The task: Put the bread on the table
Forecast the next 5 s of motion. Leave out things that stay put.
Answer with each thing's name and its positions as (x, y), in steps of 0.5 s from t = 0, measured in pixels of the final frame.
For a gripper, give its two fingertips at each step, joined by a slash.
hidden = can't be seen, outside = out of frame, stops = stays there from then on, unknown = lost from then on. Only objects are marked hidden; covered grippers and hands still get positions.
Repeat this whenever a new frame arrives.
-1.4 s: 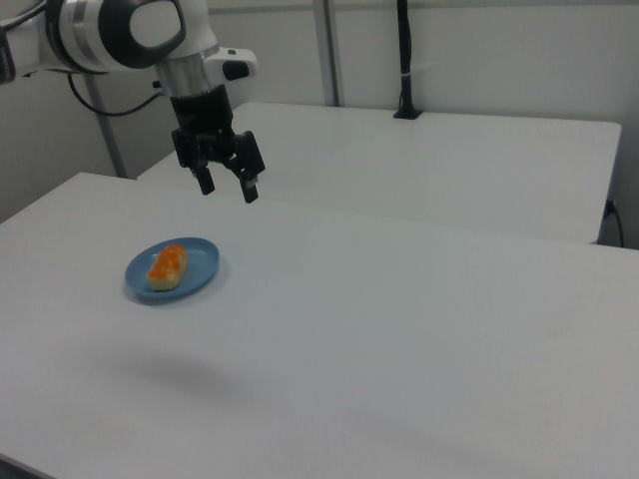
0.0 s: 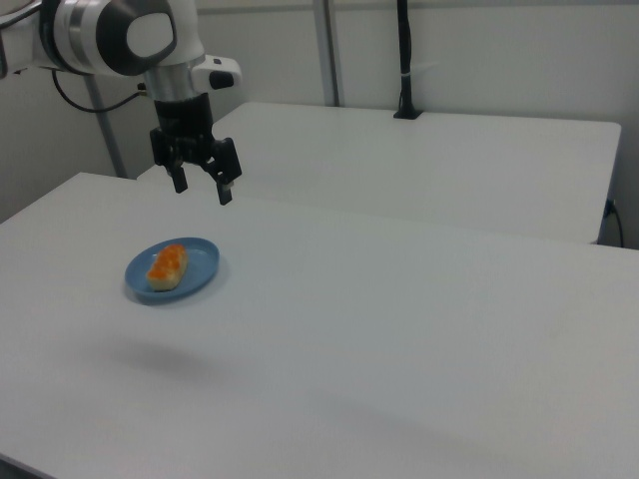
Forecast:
golden bread roll: (168, 267) (168, 267) (168, 267) (167, 268) (184, 266) (216, 263) (249, 259) (277, 271) (297, 293) stops
gripper: (225, 202)/(185, 192) (193, 210)/(154, 201) (179, 246)/(144, 241) (181, 266)/(149, 261) (182, 268)/(152, 263) (178, 260)/(167, 258) (236, 244)/(224, 242) (298, 272)/(281, 268) (313, 291)/(284, 283) (300, 237)/(263, 230) (246, 194)/(208, 190)

